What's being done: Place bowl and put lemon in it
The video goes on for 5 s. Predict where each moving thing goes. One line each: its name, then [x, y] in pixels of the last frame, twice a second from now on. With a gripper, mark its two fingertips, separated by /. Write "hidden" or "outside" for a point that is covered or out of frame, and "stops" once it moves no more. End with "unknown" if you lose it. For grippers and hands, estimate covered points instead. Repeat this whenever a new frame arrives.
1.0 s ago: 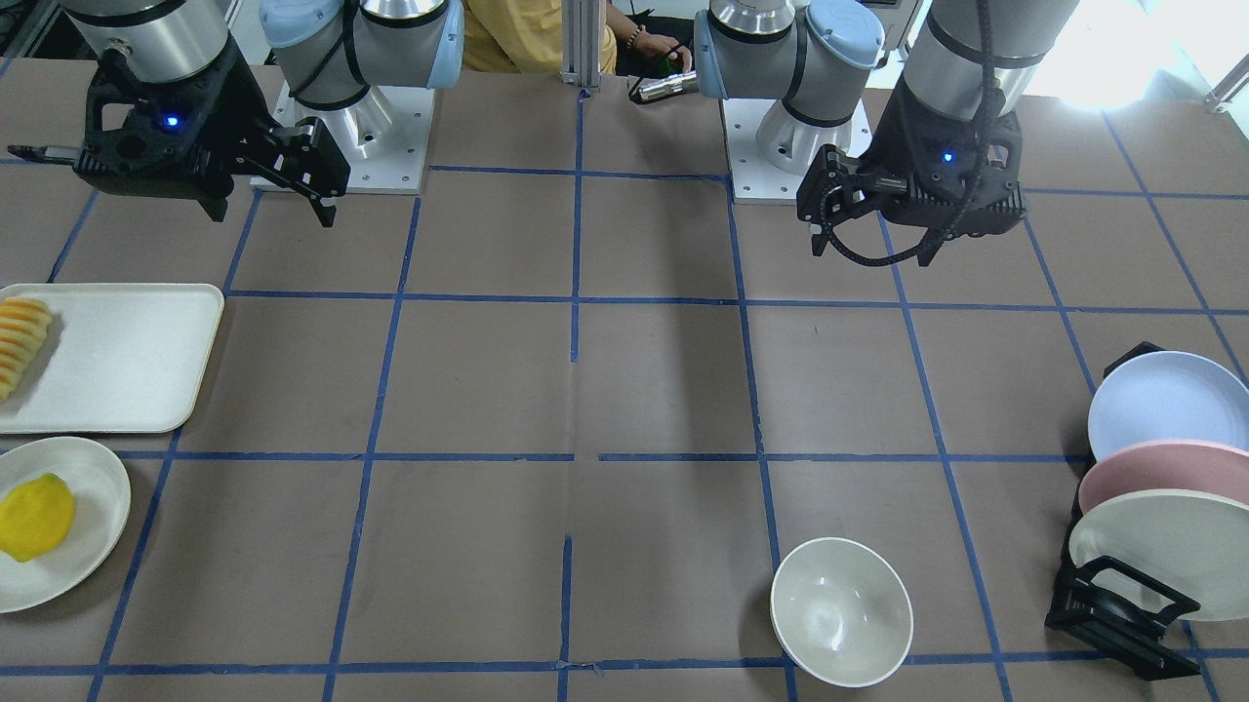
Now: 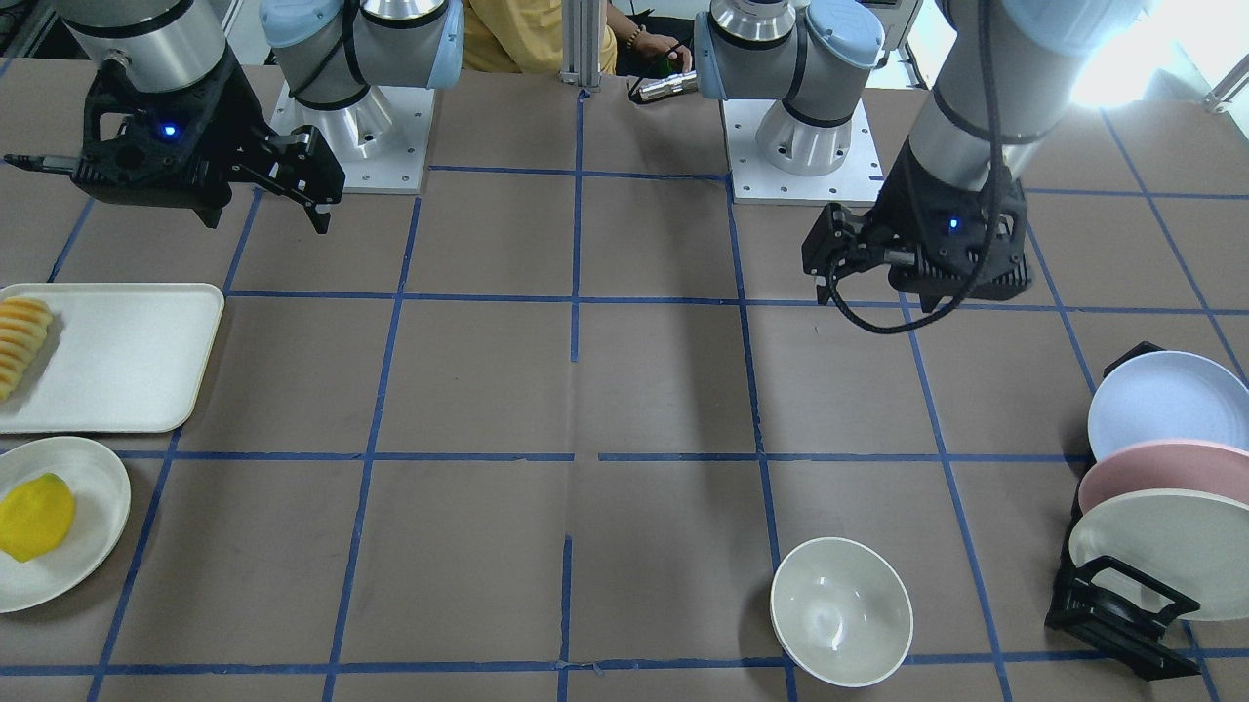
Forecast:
white bowl: [841, 610] [841, 610] [841, 610] [841, 610] [838, 609] [829, 605] [810, 589] [744, 554] [614, 498] [552, 461] [564, 446]
yellow lemon: [33, 517] [33, 517] [33, 517] [33, 517] [33, 517] [33, 517] [18, 507] [21, 490] [60, 467] [116, 451] [191, 445]
robot's left gripper: [918, 305]/[824, 298] [947, 452]/[864, 452] [958, 574]/[878, 573] [934, 612]/[859, 608] [902, 611]/[868, 609] [882, 611]/[882, 611] [874, 592]/[874, 592] [790, 569]/[790, 569] [623, 502]/[623, 502] [610, 462]/[610, 462] [621, 444]/[621, 444]
robot's right gripper: [323, 228]/[224, 223] [244, 297]/[146, 282] [108, 384]/[11, 375] [56, 452]/outside [49, 509]/outside [70, 522]/outside [61, 515]/[6, 511] [46, 485]/outside [102, 459]/[44, 451] [138, 451]/[80, 442] [199, 446]/[143, 435]

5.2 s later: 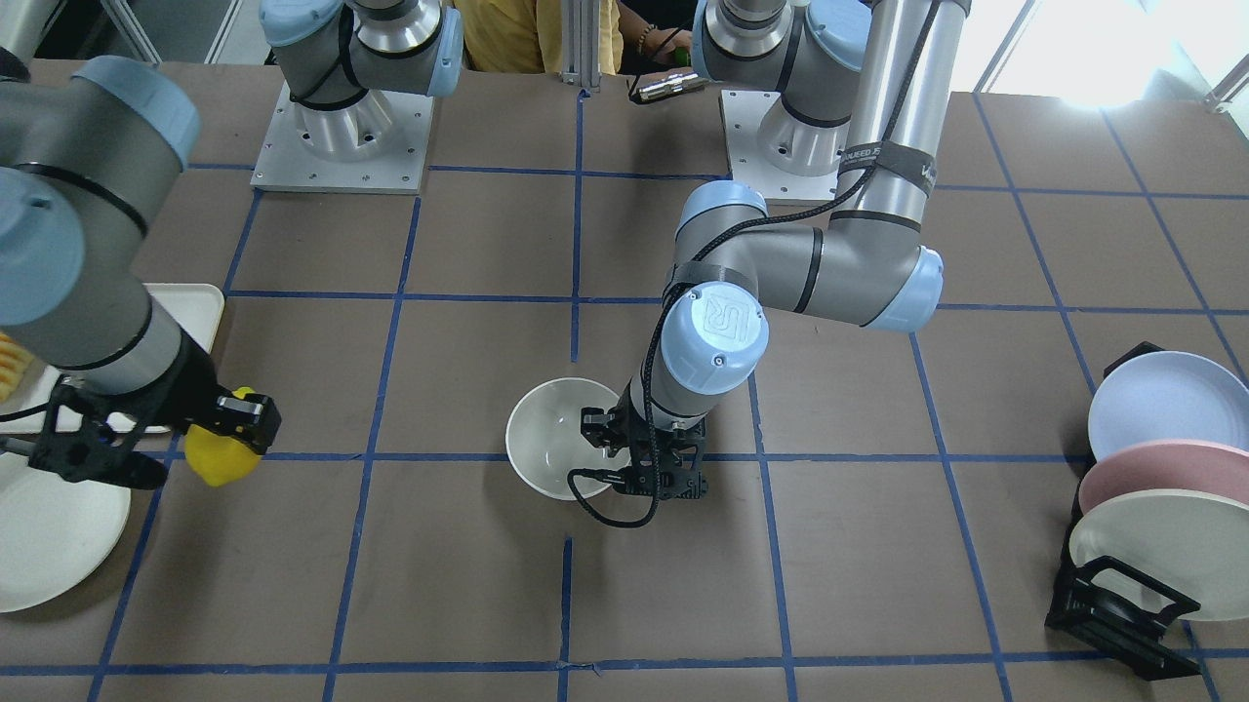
yellow lemon: [224, 443] [332, 441] [440, 439] [548, 437] [560, 444] stops
robot's left gripper: [630, 450]/[619, 450] [709, 442]/[639, 438] [825, 337]/[742, 326] [883, 280]/[792, 269] [895, 267]/[802, 258] [892, 258]/[799, 253] [891, 259]/[799, 254] [906, 256]/[812, 247] stops
robot's right gripper: [257, 443]/[201, 431] [352, 439]/[297, 430] [473, 432]/[421, 426] [571, 429]/[521, 427] [590, 446]/[542, 443] [589, 450]/[543, 446] [590, 447]/[537, 443] [591, 436]/[518, 430] [551, 414]/[472, 406] [403, 388]/[319, 378] [284, 266]/[195, 248]

